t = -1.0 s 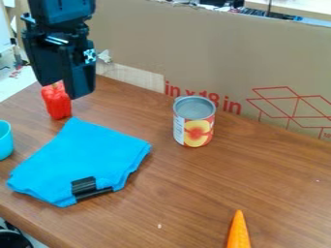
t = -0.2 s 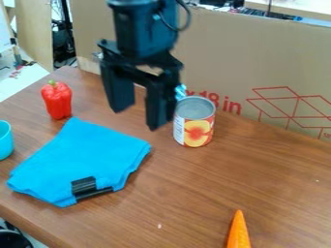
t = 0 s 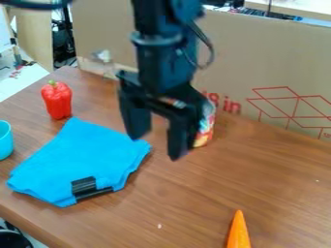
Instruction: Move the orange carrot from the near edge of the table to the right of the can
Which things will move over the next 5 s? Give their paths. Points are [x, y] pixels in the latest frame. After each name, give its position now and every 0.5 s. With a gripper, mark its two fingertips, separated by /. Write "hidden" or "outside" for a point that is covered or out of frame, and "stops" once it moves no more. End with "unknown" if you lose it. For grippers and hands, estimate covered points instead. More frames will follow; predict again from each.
orange toy carrot: [239, 238] [239, 238] [239, 238] [239, 238] [239, 238] [240, 239] [244, 245] [255, 231] [263, 185] [262, 161] [260, 162]
black robot gripper: [134, 139]/[174, 160] [203, 176]/[250, 202] [227, 207]/[277, 233] [221, 220]/[271, 245] [218, 236]/[269, 246] [218, 246]/[270, 246] [221, 246]/[260, 246] [230, 238]/[262, 240] [244, 188]/[272, 202] [249, 162]/[273, 179] [246, 163]/[270, 178]

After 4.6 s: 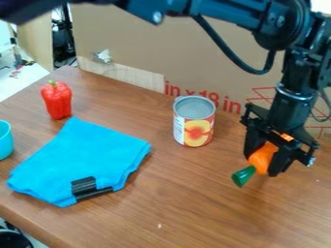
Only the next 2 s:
orange toy carrot: [261, 159] [259, 162] [258, 164] stops
black robot gripper: [248, 159]/[272, 176] [246, 164]/[270, 179] [241, 162]/[267, 176] [233, 151]/[263, 167] [224, 140]/[260, 157]

